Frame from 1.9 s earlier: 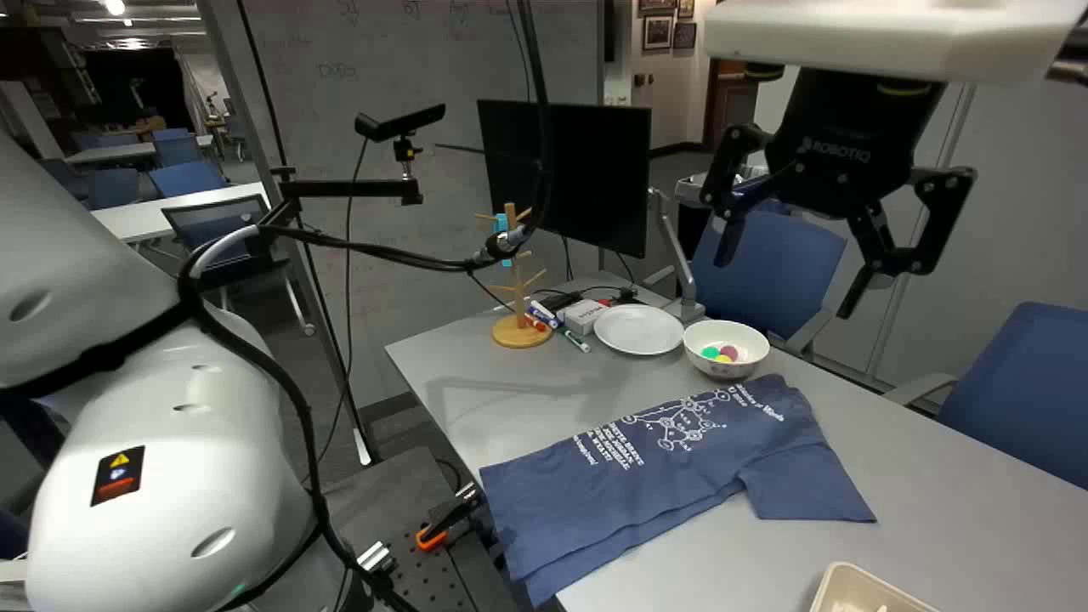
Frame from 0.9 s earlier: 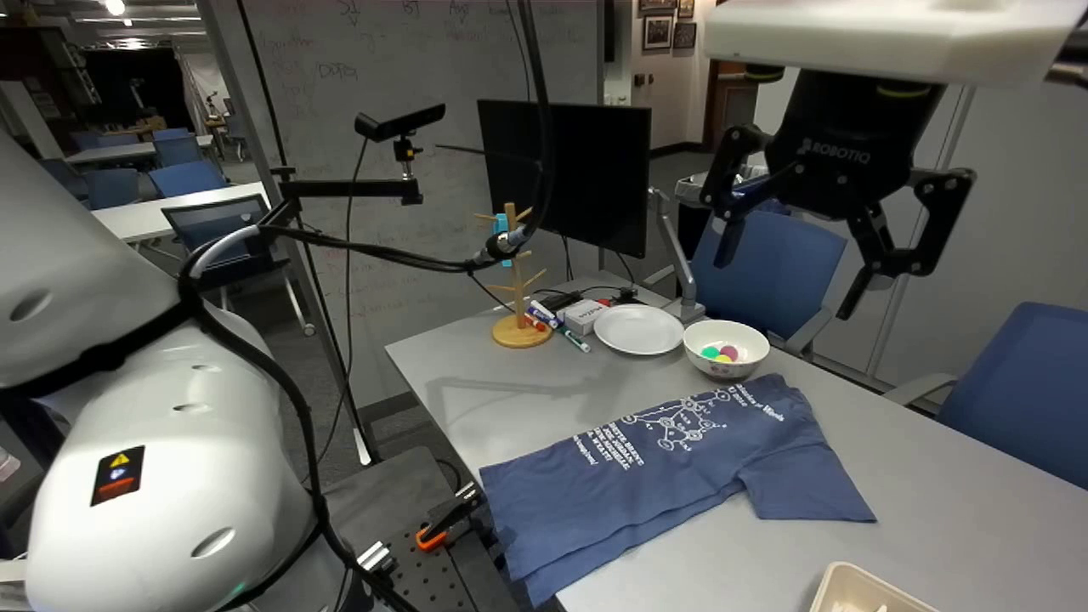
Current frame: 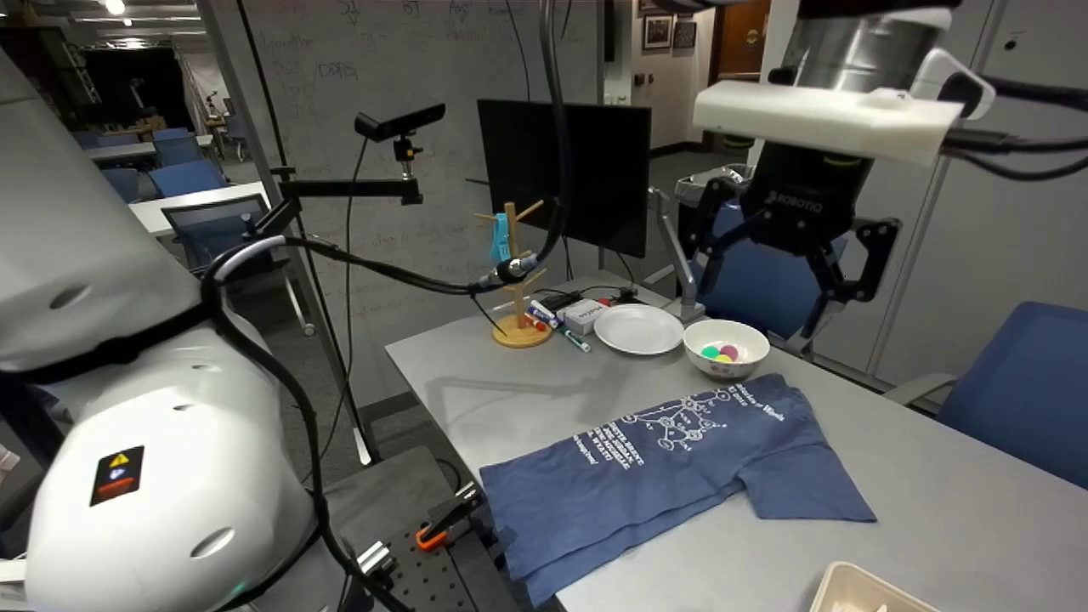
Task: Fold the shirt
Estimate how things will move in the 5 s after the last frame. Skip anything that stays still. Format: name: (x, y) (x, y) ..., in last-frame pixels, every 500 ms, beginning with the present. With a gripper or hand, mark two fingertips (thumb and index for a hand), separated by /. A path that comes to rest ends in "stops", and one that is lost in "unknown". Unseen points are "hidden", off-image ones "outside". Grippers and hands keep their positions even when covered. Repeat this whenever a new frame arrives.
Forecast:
gripper: (809, 335)/(713, 298) (798, 368)/(723, 339) (773, 397)/(709, 367) (754, 419)/(693, 385) (678, 489)/(631, 442) (635, 526)/(597, 473) (630, 534)/(593, 479) (605, 563)/(571, 509) (586, 589)/(555, 534) (585, 591)/(561, 547) (580, 568)/(574, 557)

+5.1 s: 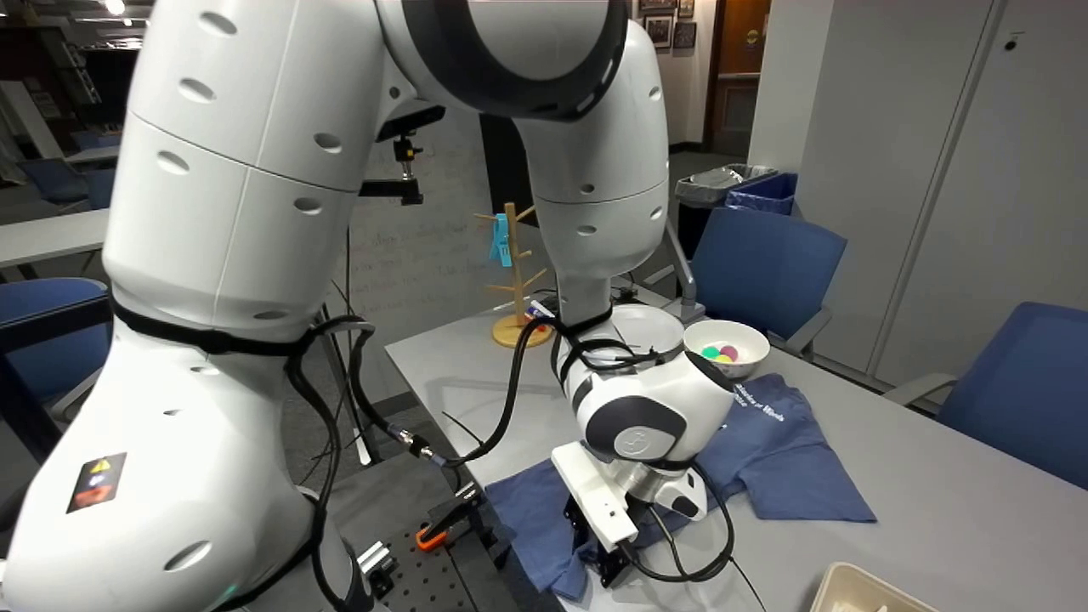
blue printed T-shirt: (677, 476) (675, 471) (677, 465) (692, 459) (719, 457) (735, 457) stops
operator's hand: outside outside outside (9, 277)/(61, 294) (44, 277)/(85, 297) (73, 282)/(109, 307) (40, 280)/(88, 301) (6, 279)/(67, 296) (23, 304)/(71, 320) (18, 312)/(65, 330) (10, 317)/(59, 339)
gripper: (580, 565)/(576, 558) (559, 541)/(559, 541) (522, 510)/(522, 510) (565, 448)/(565, 448) (665, 427)/(665, 427) (728, 419)/(726, 418) (739, 443)/(716, 420) (678, 444)/(647, 407) (661, 447)/(633, 407) (668, 448)/(642, 408) (667, 458)/(652, 417)

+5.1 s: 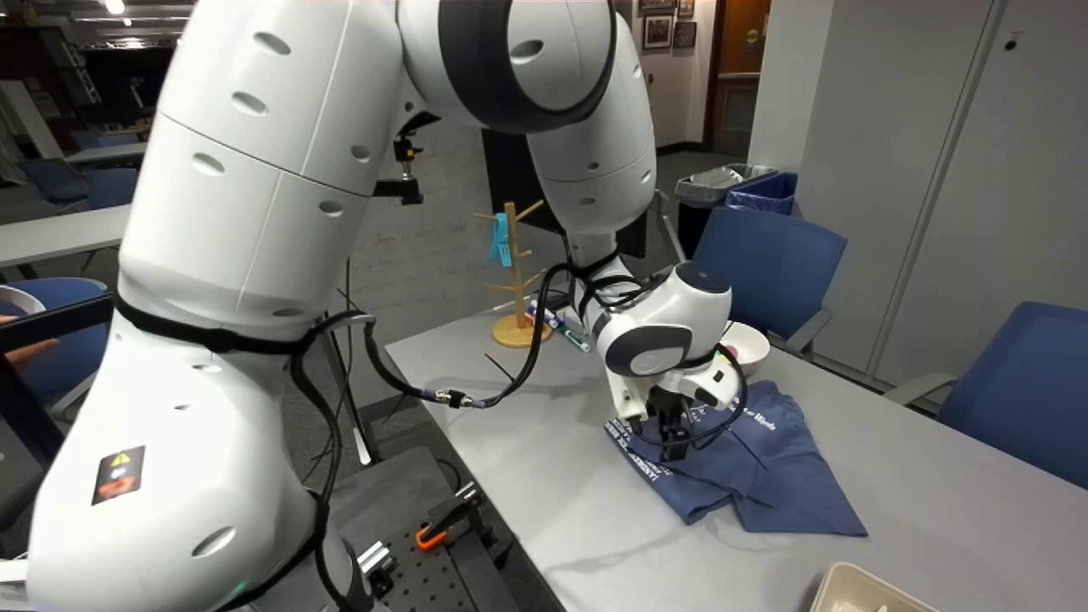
operator's hand: (8, 318)/(58, 340) (20, 342)/(67, 366) (27, 352)/(65, 376) (12, 337)/(53, 363) (8, 322)/(49, 357) (7, 315)/(44, 350) outside (31, 290)/(87, 289) (105, 352)/(139, 367) (113, 348)/(147, 363) (126, 337)/(160, 348)
gripper: (665, 459)/(651, 418) (644, 456)/(638, 415) (643, 453)/(645, 410) (636, 452)/(641, 410) (631, 453)/(637, 415) (634, 448)/(636, 431) (636, 439)/(636, 436) (671, 422)/(670, 420) (737, 398)/(736, 396) (747, 383)/(745, 381) (738, 389)/(732, 382)

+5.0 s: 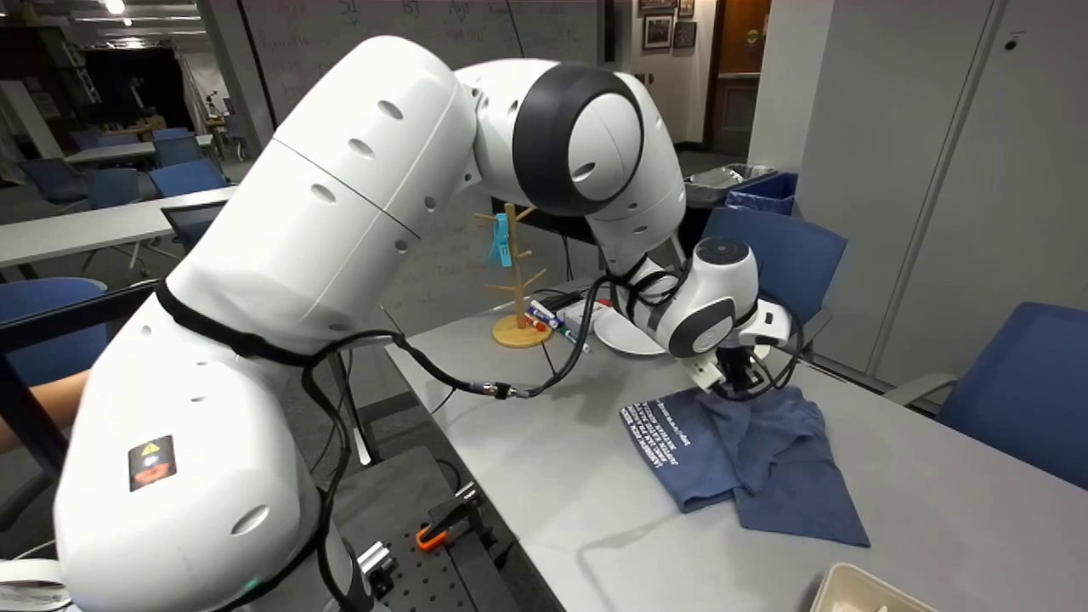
operator's hand: (126, 337)/(160, 348) (118, 298)/(161, 310) (95, 299)/(146, 311) (41, 267)/(118, 268) (48, 313)/(102, 330) outside outside outside outside (153, 330)/(187, 342) (148, 321)/(182, 332)
gripper: (738, 389)/(732, 382) (766, 409)/(739, 385) (741, 420)/(709, 389) (741, 410)/(703, 381) (737, 406)/(699, 378) (757, 420)/(712, 391) (760, 440)/(710, 411) (769, 453)/(720, 425) (758, 454)/(733, 440) (747, 440)/(744, 439) (787, 410)/(784, 409)

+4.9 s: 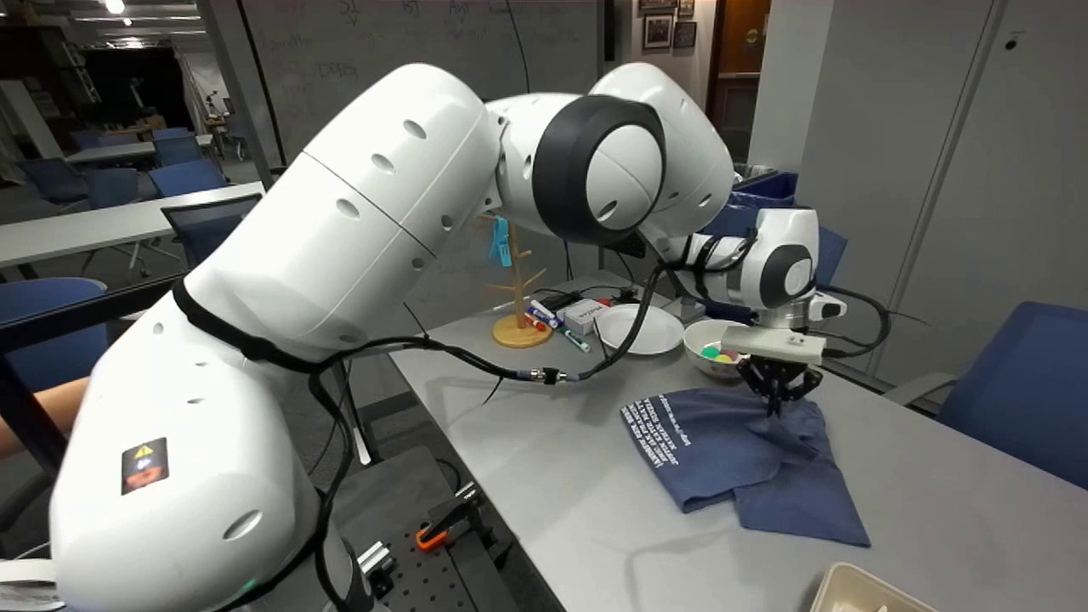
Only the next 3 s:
operator's hand: (150, 320)/(184, 332) (139, 319)/(174, 331) (73, 258)/(134, 270) (3, 229)/(53, 238) outside outside outside
gripper: (778, 418)/(776, 417) (800, 416)/(784, 413) (811, 400)/(766, 389) (775, 352)/(731, 338) (729, 339)/(690, 322) (696, 355)/(659, 335) (665, 351)/(626, 332)

